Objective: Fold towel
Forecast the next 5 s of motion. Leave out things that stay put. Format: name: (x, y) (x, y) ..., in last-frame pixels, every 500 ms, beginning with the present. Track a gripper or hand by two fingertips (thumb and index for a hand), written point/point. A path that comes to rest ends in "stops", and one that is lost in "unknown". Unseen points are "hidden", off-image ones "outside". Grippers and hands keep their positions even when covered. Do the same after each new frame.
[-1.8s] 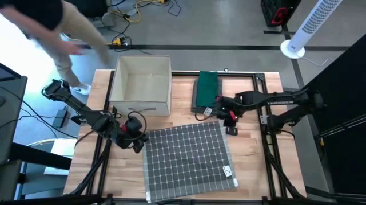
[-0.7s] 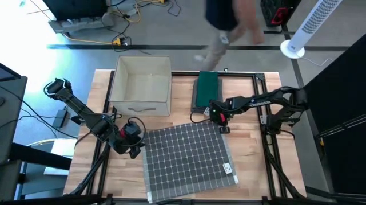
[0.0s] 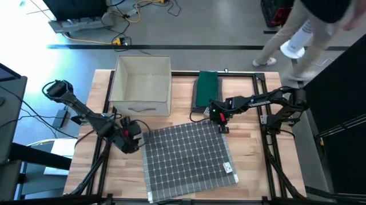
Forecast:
gray checkered towel: (188, 159) (188, 159) (188, 159) (187, 157) (185, 155) (188, 158) (191, 166) (192, 170) stops
left gripper: (141, 142)/(141, 136) (144, 140)/(144, 136) (144, 138)/(144, 137) (143, 137)/(143, 135) (143, 135)/(142, 134) (144, 143)/(143, 141) (149, 160)/(148, 158) (151, 173)/(150, 171) (152, 178)/(150, 173) (153, 176)/(152, 170) (155, 174)/(154, 168)
right gripper: (218, 122)/(217, 120) (218, 122)/(217, 120) (218, 122)/(217, 120) (218, 120)/(217, 118) (218, 118)/(217, 116) (222, 131)/(222, 129) (230, 153)/(229, 151) (233, 168)/(233, 166) (234, 174)/(234, 169) (232, 174)/(231, 167) (229, 172)/(227, 166)
passerby's hand: (350, 27)/(344, 30) (312, 55)/(307, 58) outside outside outside outside outside outside outside outside outside

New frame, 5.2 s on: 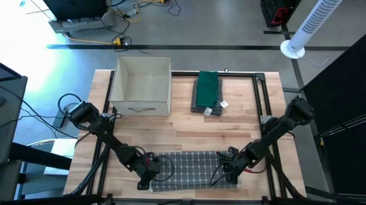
gray checkered towel: (193, 171) (190, 158) (189, 156) (189, 156) (189, 156) (195, 154) (204, 151) (193, 148) (182, 147) (177, 150) (177, 150)
left gripper: (156, 174)/(156, 167) (154, 162)/(154, 156) (145, 153)/(144, 148) (133, 145)/(133, 142) (132, 145)/(132, 143) (139, 146)/(139, 144) (150, 147)/(149, 145) (156, 150)/(156, 148) (160, 152)/(160, 151) stops
right gripper: (227, 171)/(225, 165) (223, 159)/(221, 153) (222, 156)/(220, 150) (221, 155)/(220, 149) (216, 156)/(214, 149) (218, 153)/(216, 148) (224, 147)/(222, 145) (206, 141)/(205, 139) (187, 139)/(186, 137) (171, 148)/(170, 146) (169, 151)/(168, 148)

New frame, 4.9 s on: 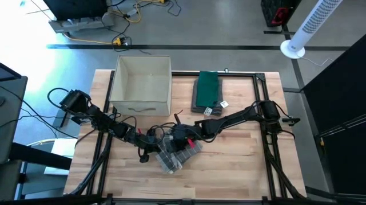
gray checkered towel: (177, 150) (176, 150) (176, 150) (176, 150) (176, 150) (174, 150) (172, 149) stops
left gripper: (161, 151)/(161, 150) (160, 149)/(159, 148) (158, 147)/(157, 145) (157, 145)/(156, 144) (157, 146)/(156, 144) (156, 148)/(155, 146) (155, 150)/(154, 148) (156, 150)/(155, 148) (160, 146)/(159, 144) (170, 130)/(169, 129) (173, 130)/(172, 129)
right gripper: (169, 151)/(168, 149) (170, 151)/(168, 147) (172, 151)/(169, 145) (175, 149)/(171, 142) (185, 138)/(183, 131) (183, 135)/(181, 129) (178, 134)/(177, 128) (178, 136)/(176, 130) (183, 141)/(181, 134) (188, 146)/(186, 142) (189, 147)/(187, 142)

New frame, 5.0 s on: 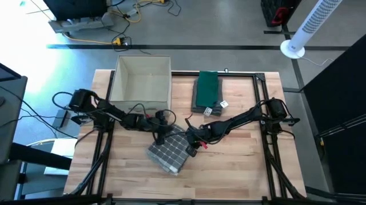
gray checkered towel: (170, 150) (171, 149) (172, 149) (172, 149) (178, 147) (196, 131) (208, 105) (209, 94) stops
left gripper: (173, 130)/(172, 129) (160, 146)/(159, 144) (153, 152)/(153, 151) (151, 153)/(151, 151) (148, 154)/(147, 152) (144, 155)/(143, 153) (144, 153)/(144, 152) (145, 153)/(145, 151) (145, 153)/(145, 151) (149, 138)/(148, 137) (154, 115)/(154, 113)
right gripper: (189, 147)/(187, 142) (185, 140)/(182, 134) (182, 134)/(179, 128) (180, 132)/(178, 127) (183, 131)/(183, 128) (197, 115)/(197, 113) (207, 90)/(207, 88) (209, 77)/(209, 75) (210, 78)/(208, 73) (204, 83)/(203, 76) (195, 94)/(195, 87)

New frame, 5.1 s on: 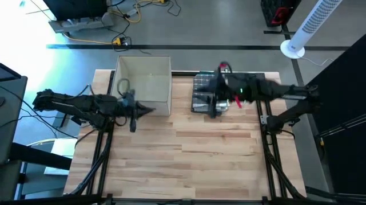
left gripper: (156, 110)/(155, 108) (148, 111)/(147, 109) (140, 112)/(139, 110) (137, 115)/(136, 113) (139, 116)/(138, 114) (138, 122)/(138, 120) (137, 129)/(137, 127) (138, 133)/(138, 132) (143, 128)/(143, 127) stops
right gripper: (193, 97)/(194, 89) (196, 116)/(196, 109) (207, 129)/(206, 124) (224, 129)/(223, 124) (233, 126)/(232, 121) stops

